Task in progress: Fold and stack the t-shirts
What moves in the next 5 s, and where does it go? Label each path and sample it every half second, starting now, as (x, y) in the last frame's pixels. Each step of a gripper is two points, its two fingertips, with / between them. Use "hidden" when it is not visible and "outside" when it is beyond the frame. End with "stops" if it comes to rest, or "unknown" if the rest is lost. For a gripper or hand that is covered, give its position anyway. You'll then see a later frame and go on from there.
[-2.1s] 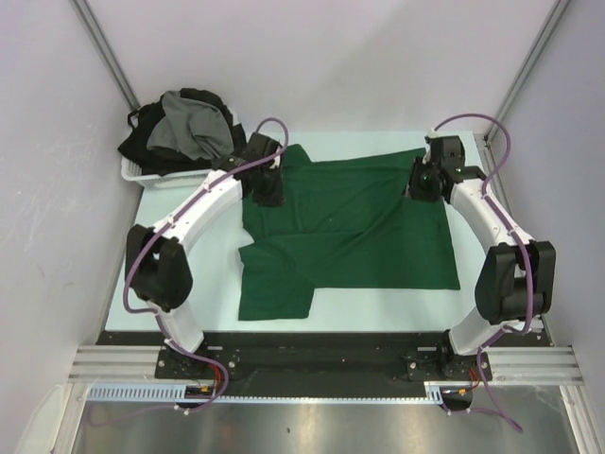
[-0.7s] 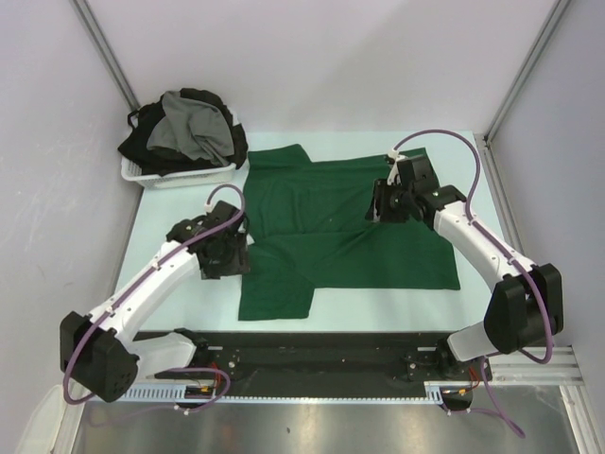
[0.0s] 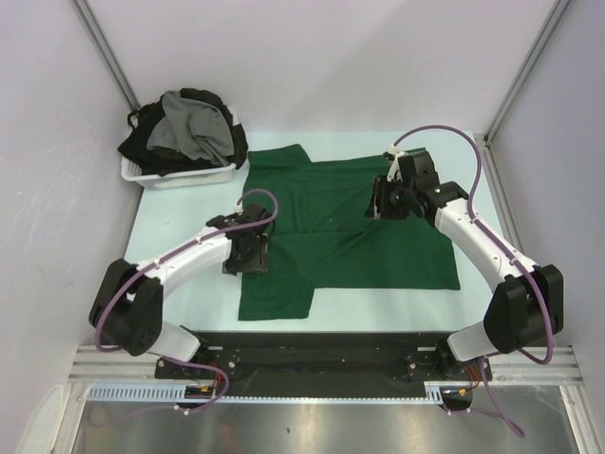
robot's left gripper: (237, 273)/(259, 273) (246, 265)/(257, 266) (243, 274)/(245, 274) (240, 275)/(249, 276) (252, 269)/(252, 269) (248, 270)/(248, 270) (245, 292)/(245, 292) (253, 310)/(253, 310) (249, 271)/(271, 277) (255, 240)/(270, 243) (268, 207)/(268, 207)
robot's right gripper: (366, 214)/(378, 214) (365, 213)/(376, 213) (361, 209)/(372, 209) (360, 207)/(370, 207) (361, 209)/(372, 209) (360, 205)/(370, 206) (355, 204)/(365, 204) (353, 210)/(363, 210) (351, 205)/(362, 206) (355, 204)/(365, 204) (364, 203)/(374, 203)

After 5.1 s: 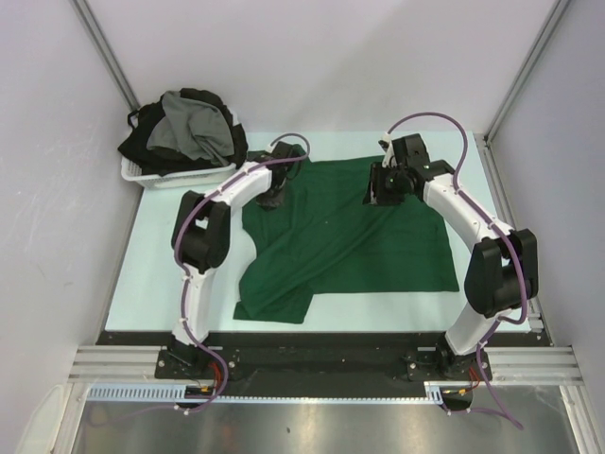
robot's left gripper: (266, 209)/(266, 209) (253, 212)/(253, 212) (252, 208)/(252, 208) (250, 201)/(250, 201) (252, 198)/(252, 198) (255, 197)/(255, 197) (258, 199)/(258, 199) (263, 185)/(263, 185) (265, 173)/(265, 173) (268, 183)/(268, 183) (268, 176)/(270, 176)
robot's right gripper: (365, 203)/(374, 203) (367, 202)/(377, 203) (368, 201)/(378, 201) (368, 198)/(378, 198) (362, 197)/(372, 198) (358, 196)/(368, 197) (355, 194)/(365, 194) (352, 188)/(361, 188) (347, 192)/(356, 191) (351, 185)/(360, 185) (355, 192)/(364, 191)

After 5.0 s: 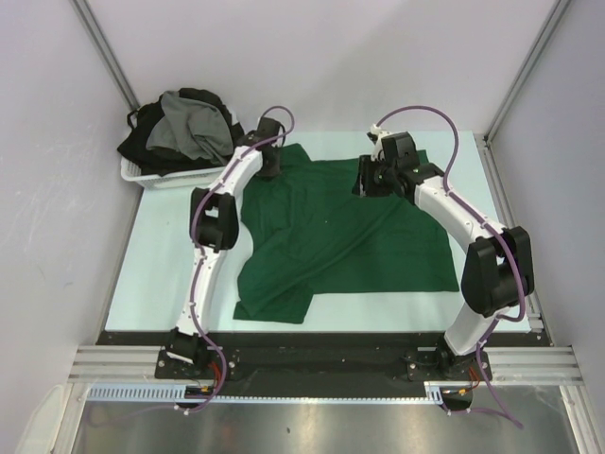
robot's left gripper: (270, 177)/(270, 177) (257, 167)/(271, 167) (267, 178)/(277, 179) (248, 206)/(259, 207) (242, 210)/(252, 211) (240, 217)/(250, 218) (239, 218)/(249, 219) (239, 216)/(248, 217) (241, 217)/(246, 217) (243, 217)/(246, 217) (234, 216)/(251, 217)
robot's right gripper: (354, 191)/(363, 191) (353, 192)/(362, 191) (350, 190)/(359, 189) (353, 186)/(362, 186) (356, 186)/(365, 186) (358, 187)/(367, 187) (360, 189)/(369, 189) (361, 190)/(370, 190) (364, 188)/(374, 188) stops

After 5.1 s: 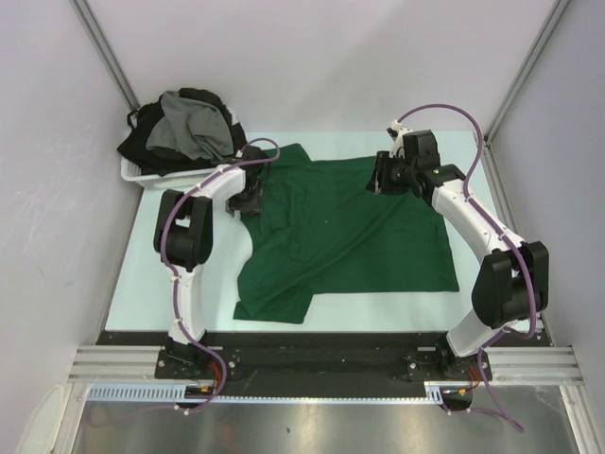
robot's left gripper: (236, 216)/(251, 217) (236, 218)/(252, 217) (249, 217)/(250, 217) (253, 203)/(253, 203) (247, 193)/(247, 193) (249, 173)/(249, 173) (252, 181)/(260, 180) (248, 158)/(258, 157) (270, 163)/(278, 162) (279, 173)/(282, 173) (282, 181)/(284, 181)
robot's right gripper: (368, 187)/(377, 187) (369, 184)/(378, 184) (369, 184)/(378, 184) (369, 185)/(379, 185) (370, 186)/(380, 186) (364, 187)/(374, 187) (363, 188)/(374, 188) (370, 178)/(377, 178) (385, 163)/(385, 163) (382, 177)/(382, 177) (382, 180)/(382, 180)

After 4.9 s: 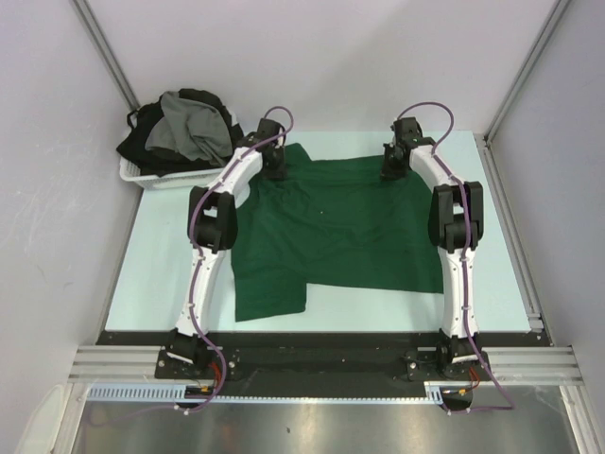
robot's left gripper: (281, 181)/(284, 180) (281, 177)/(281, 177) (272, 169)/(272, 169) (265, 163)/(265, 163) (273, 169)/(283, 168) (265, 174)/(279, 174) (234, 221)/(254, 221) (220, 202)/(252, 203) (241, 213)/(264, 217) (242, 243)/(271, 241) (228, 261)/(260, 260)
robot's right gripper: (382, 180)/(382, 180) (382, 176)/(382, 176) (392, 167)/(392, 167) (395, 168)/(395, 168) (382, 157)/(388, 159) (401, 165)/(413, 166) (415, 207)/(449, 213) (397, 201)/(434, 203) (380, 205)/(418, 196) (400, 235)/(435, 236) (413, 249)/(447, 258)

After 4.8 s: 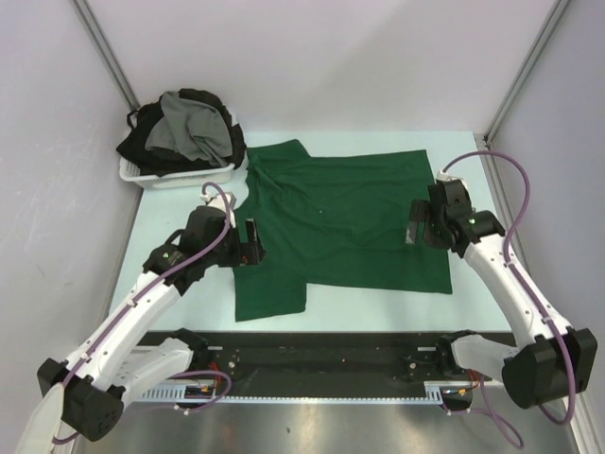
robot's left gripper: (232, 253)/(264, 251) (227, 261)/(259, 260) (232, 268)/(264, 268) (244, 257)/(275, 261) (252, 257)/(283, 262) (256, 259)/(286, 266) (256, 259)/(286, 267) (258, 260)/(287, 268) (259, 261)/(289, 270) (261, 260)/(291, 269) (263, 257)/(293, 266)
robot's right gripper: (413, 238)/(448, 243) (417, 258)/(450, 272) (428, 290)/(459, 310) (423, 282)/(452, 303) (424, 263)/(453, 283) (436, 262)/(462, 284) (431, 270)/(456, 292) (429, 275)/(454, 298) (432, 275)/(456, 298) (431, 265)/(454, 286) (427, 266)/(449, 290)

